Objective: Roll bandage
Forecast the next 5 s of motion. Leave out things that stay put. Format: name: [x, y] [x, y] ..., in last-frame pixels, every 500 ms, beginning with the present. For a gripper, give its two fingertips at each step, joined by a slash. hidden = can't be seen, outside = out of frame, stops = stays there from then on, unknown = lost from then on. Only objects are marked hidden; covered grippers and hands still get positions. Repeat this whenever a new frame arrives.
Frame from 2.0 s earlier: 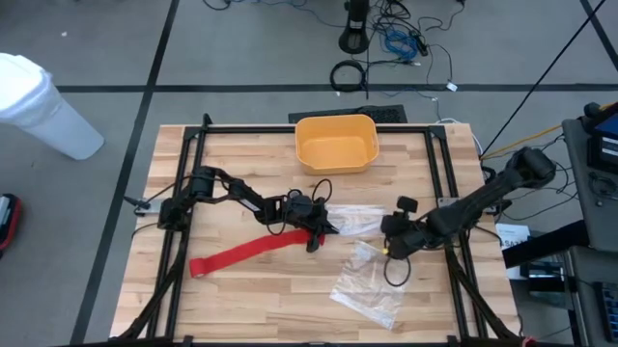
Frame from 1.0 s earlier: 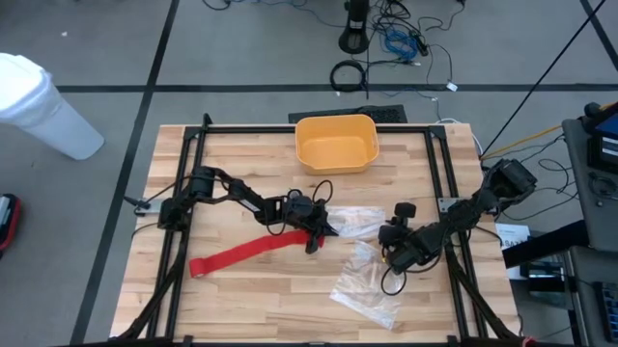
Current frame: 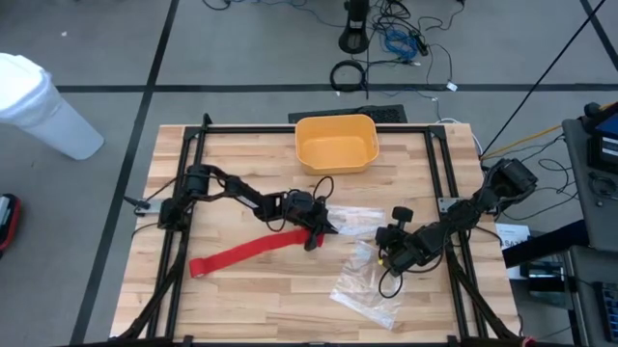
small clear plastic bag: [353, 222] [350, 222] [349, 222] [348, 222] [347, 222] [347, 222] [345, 222] [342, 223] stops
robot's left gripper: [337, 234]/[337, 234] [329, 227]/[327, 234] [334, 217]/[332, 227] [339, 217]/[337, 227] [339, 215]/[337, 225] [338, 213]/[337, 223] [338, 213]/[337, 223] [341, 213]/[339, 224] [341, 207]/[340, 218] [341, 204]/[340, 215] [340, 213]/[340, 214]
robot's right gripper: [380, 230]/[380, 230] [383, 228]/[383, 228] [385, 230]/[386, 228] [383, 228]/[391, 218] [378, 224]/[385, 214] [373, 225]/[379, 217] [374, 224]/[374, 223] [358, 217]/[358, 217] [357, 212]/[357, 212] stops

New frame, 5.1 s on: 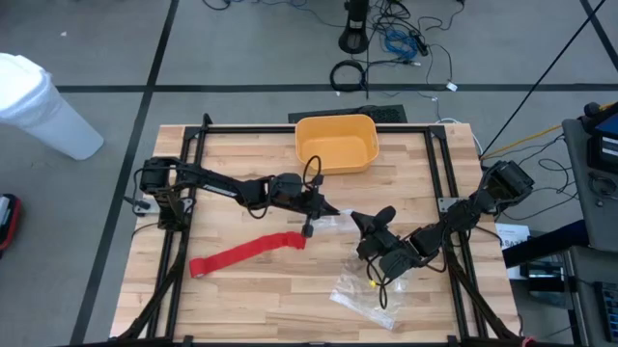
robot's left gripper: [339, 213]/[339, 214] [335, 216]/[335, 216] [334, 224]/[334, 224] [333, 224]/[333, 224] [333, 225]/[333, 225] [340, 221]/[337, 230] [342, 223]/[338, 233] [341, 224]/[340, 227] [338, 225]/[338, 225] [337, 222]/[337, 222] [340, 211]/[338, 220]
robot's right gripper: [353, 213]/[353, 213] [348, 225]/[349, 224] [349, 230]/[350, 223] [342, 229]/[343, 225] stops

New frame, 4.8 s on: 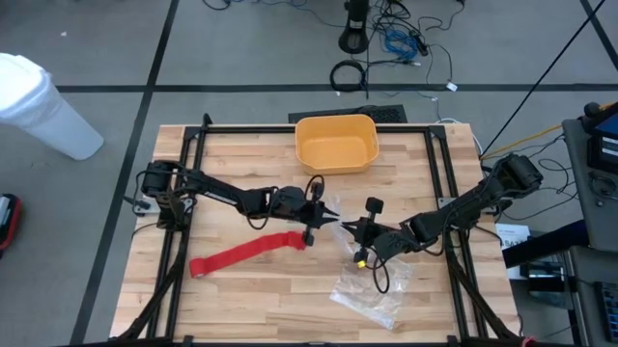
small clear plastic bag: [340, 226] [341, 231] [340, 231] [340, 230] [338, 229] [340, 221] [342, 225] [344, 215] [350, 213] [360, 230] [370, 248]
robot's left gripper: [339, 215]/[339, 219] [341, 217]/[337, 232] [341, 221]/[339, 230] [340, 226]/[340, 227] [338, 224]/[338, 224] [340, 206]/[340, 208] [340, 214]/[340, 214] [340, 218]/[340, 218] [338, 213]/[338, 214] [337, 215]/[337, 216] [335, 226]/[335, 227]
robot's right gripper: [341, 225]/[341, 225] [342, 225]/[342, 225] [340, 227]/[340, 227] [341, 226]/[341, 226] [343, 225]/[343, 225] [351, 228]/[354, 220] [345, 225]/[348, 216] [344, 213]/[345, 212] [347, 213]/[347, 213] [352, 214]/[352, 214] [371, 226]/[371, 225]

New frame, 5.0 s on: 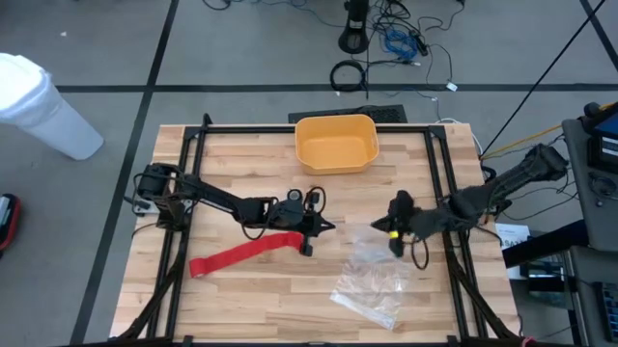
small clear plastic bag: [370, 248] [368, 251] [368, 252] [367, 252] [367, 247] [368, 237] [369, 231] [368, 229] [365, 228] [357, 231] [351, 238]
robot's left gripper: [335, 226]/[335, 227] [335, 222]/[335, 223] [328, 219]/[328, 220] [329, 221]/[329, 222] [329, 221]/[329, 222] [328, 218]/[328, 219] [328, 219]/[328, 219] [326, 216]/[326, 217] [324, 215]/[323, 216] [323, 214]/[323, 215] [312, 223]/[312, 226]
robot's right gripper: [371, 226]/[371, 225] [371, 194]/[375, 185] [352, 237]/[359, 229] [353, 243]/[359, 235] [357, 232]/[357, 232] [374, 223]/[376, 219] [368, 229]/[380, 216] [364, 233]/[371, 222] [365, 228]/[365, 228] [357, 239]/[357, 239] [344, 230]/[344, 230]

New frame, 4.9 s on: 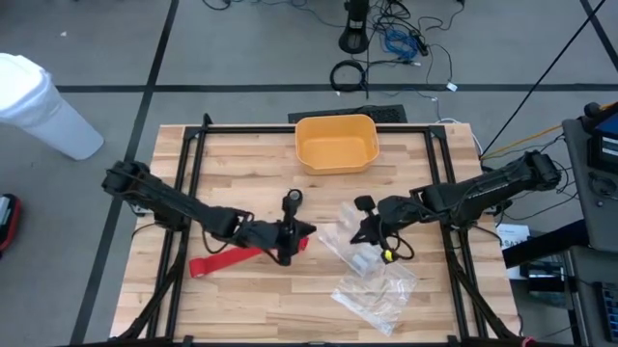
small clear plastic bag: [351, 238] [351, 239] [351, 238] [346, 241] [340, 248] [336, 244] [334, 243] [336, 243] [335, 242] [332, 239] [330, 236]
robot's left gripper: [317, 226]/[317, 228] [302, 213]/[301, 222] [303, 217]/[300, 226] [303, 220]/[301, 229] [305, 222]/[302, 232] [318, 229]/[315, 240] [318, 234]/[317, 240] [316, 241]/[316, 241] [316, 236]/[316, 236] [317, 228]/[317, 228] [318, 226]/[318, 226]
robot's right gripper: [350, 243]/[350, 243] [338, 239]/[339, 233] [340, 257]/[343, 243] [343, 249]/[343, 248] [345, 256]/[345, 256] [343, 246]/[343, 246] [341, 245]/[341, 245] [337, 238]/[337, 234] [325, 238]/[325, 227] [318, 228]/[319, 218] [318, 226]/[319, 220]

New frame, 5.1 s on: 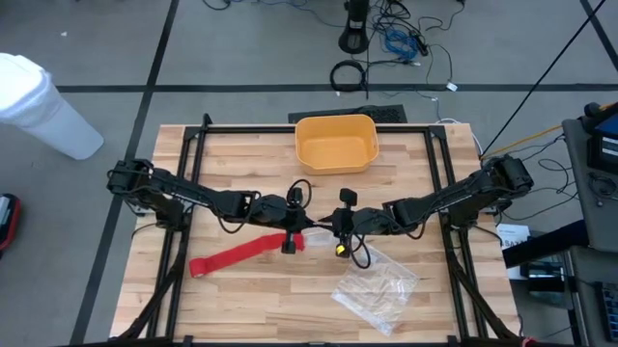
small clear plastic bag: [329, 235] [329, 230] [332, 221] [335, 220] [337, 225] stops
robot's right gripper: [318, 224]/[318, 222] [322, 223]/[322, 223] [332, 231]/[332, 231] [350, 237]/[350, 237] [358, 245]/[358, 245] [348, 245]/[352, 233] [336, 235]/[342, 225] [334, 235]/[340, 225] [336, 240]/[341, 229] stops

